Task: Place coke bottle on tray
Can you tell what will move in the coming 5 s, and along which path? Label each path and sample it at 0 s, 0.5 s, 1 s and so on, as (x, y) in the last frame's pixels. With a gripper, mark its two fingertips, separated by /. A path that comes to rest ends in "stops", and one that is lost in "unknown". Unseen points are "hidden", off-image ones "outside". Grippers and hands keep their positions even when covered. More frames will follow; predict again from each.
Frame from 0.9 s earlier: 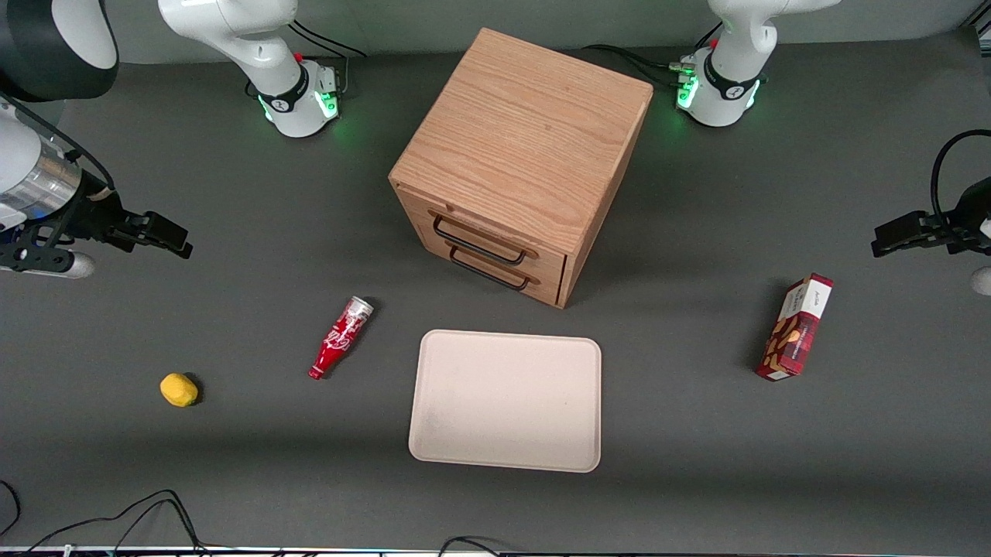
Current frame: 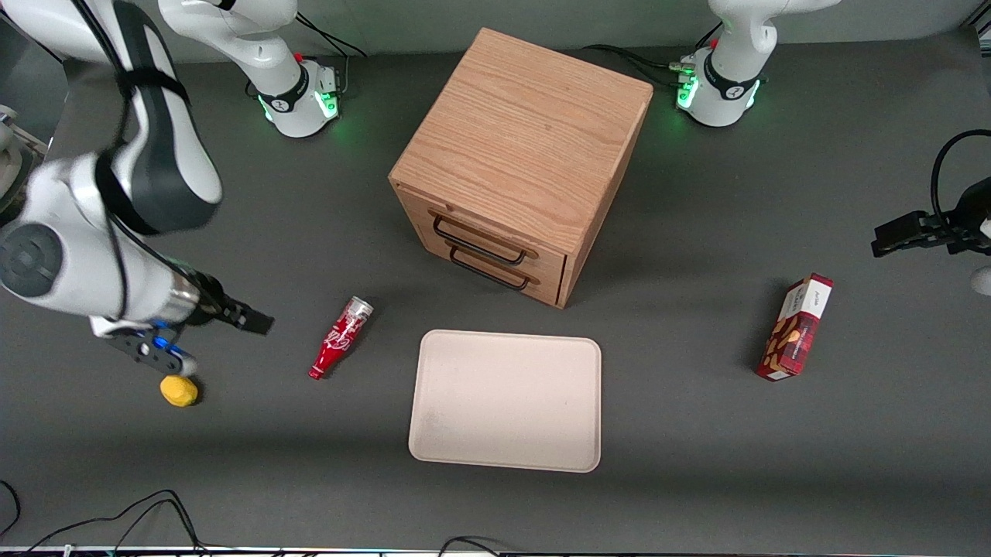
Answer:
red coke bottle: (341, 337) (341, 337) (341, 337) (341, 337) (348, 340) (345, 342) (321, 344) (258, 342) (225, 333) (321, 374) (392, 393)
gripper: (225, 300)/(268, 321) (293, 340)/(321, 372) (333, 324)/(365, 349) (339, 320)/(372, 338) (347, 324)/(366, 334) (347, 324)/(366, 334) (325, 330)/(344, 341) (267, 323)/(292, 335) (229, 302)/(257, 313) (319, 350)/(346, 357) (405, 376)/(430, 379)

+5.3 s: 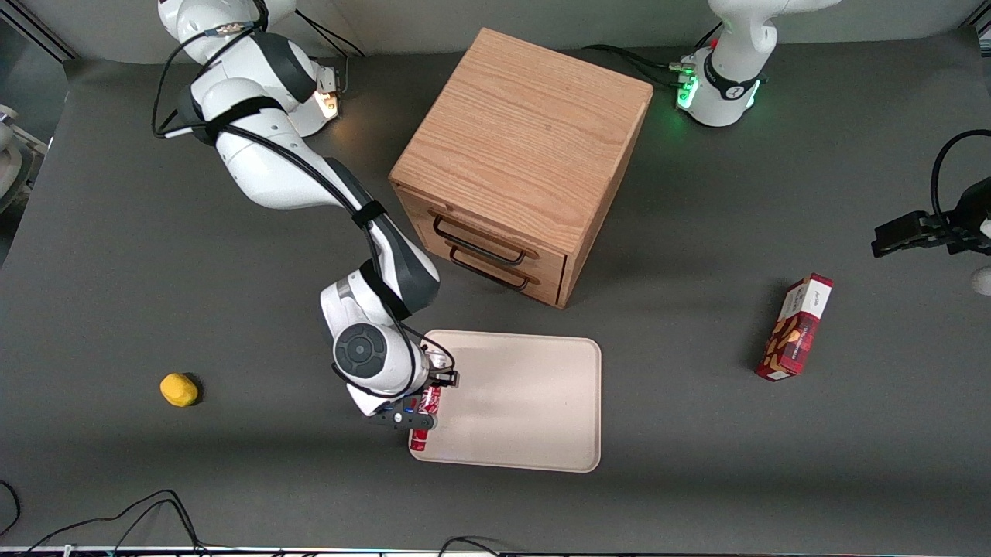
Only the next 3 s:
gripper: (423, 380)/(446, 382) (427, 383)/(449, 385) (417, 383)/(458, 387) (417, 383)/(458, 388) (404, 378)/(447, 383) (300, 348)/(348, 358) (162, 266)/(216, 272)

